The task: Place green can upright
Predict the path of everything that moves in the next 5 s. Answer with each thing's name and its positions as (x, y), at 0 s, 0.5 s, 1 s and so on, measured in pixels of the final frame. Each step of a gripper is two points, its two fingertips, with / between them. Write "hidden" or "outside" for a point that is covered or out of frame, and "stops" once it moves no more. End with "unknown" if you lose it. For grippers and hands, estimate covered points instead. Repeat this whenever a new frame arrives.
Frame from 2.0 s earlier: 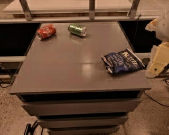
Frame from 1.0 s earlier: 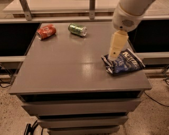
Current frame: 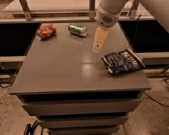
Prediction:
robot gripper: (96, 51)/(98, 32) (93, 47)/(95, 30) (89, 43)/(92, 27) (86, 39)/(89, 24) (83, 37)/(87, 23) (81, 36)/(85, 22) (79, 36)/(83, 22) (77, 36)/(82, 22) (74, 37)/(79, 23) (71, 37)/(76, 24) (68, 38)/(74, 24)

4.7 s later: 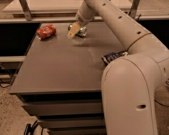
green can: (77, 30) (77, 30) (77, 30) (77, 30) (77, 30) (77, 30) (75, 32) (74, 32) (74, 32) (74, 33) (75, 31)
robot gripper: (69, 37)/(75, 24) (67, 39)/(73, 25) (64, 40)/(72, 26) (63, 39)/(71, 26) (63, 40)/(72, 26) (63, 40)/(72, 27) (65, 38)/(71, 28) (67, 37)/(70, 29) (67, 37)/(71, 29) (67, 37)/(71, 29) (68, 36)/(71, 27)

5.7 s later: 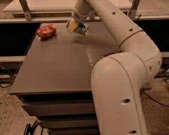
green can: (77, 27) (81, 28) (82, 30) (81, 33) (80, 35) (78, 38) (77, 41) (75, 43) (73, 45) (71, 46) (71, 47)
robot gripper: (69, 32)/(73, 23) (72, 31)/(75, 23) (72, 32)/(75, 24) (72, 34)/(75, 26) (71, 36)/(74, 29) (69, 39)/(72, 31) (67, 42)/(70, 34) (65, 44)/(68, 36) (63, 46)/(66, 38) (61, 47)/(64, 39) (60, 47)/(64, 40)

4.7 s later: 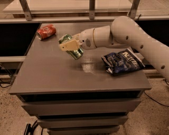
green can: (71, 47) (73, 47) (77, 45) (83, 45) (89, 45) (95, 44) (101, 40) (107, 36) (114, 35) (121, 36) (127, 40)
robot gripper: (60, 47)/(64, 40) (62, 47)/(66, 39) (66, 45)/(70, 37) (72, 44)/(76, 37) (79, 44)/(82, 37) (85, 42)/(88, 36) (92, 37)/(95, 32) (98, 32)/(101, 27) (105, 31)/(108, 26) (112, 32)/(115, 27) (118, 35)/(122, 31)

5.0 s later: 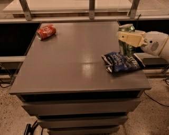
green can: (127, 40) (132, 44) (135, 50) (137, 56) (137, 60) (138, 65) (138, 67) (139, 67) (140, 66) (141, 67) (142, 69)
robot gripper: (118, 35)/(122, 31) (123, 39)/(127, 34) (126, 45)/(130, 40) (128, 51)/(133, 46) (129, 56)/(134, 50) (130, 62)/(135, 55) (130, 64)/(135, 57) (131, 64)/(136, 57) (132, 64)/(138, 57) (134, 67)/(142, 56) (139, 76)/(150, 54)

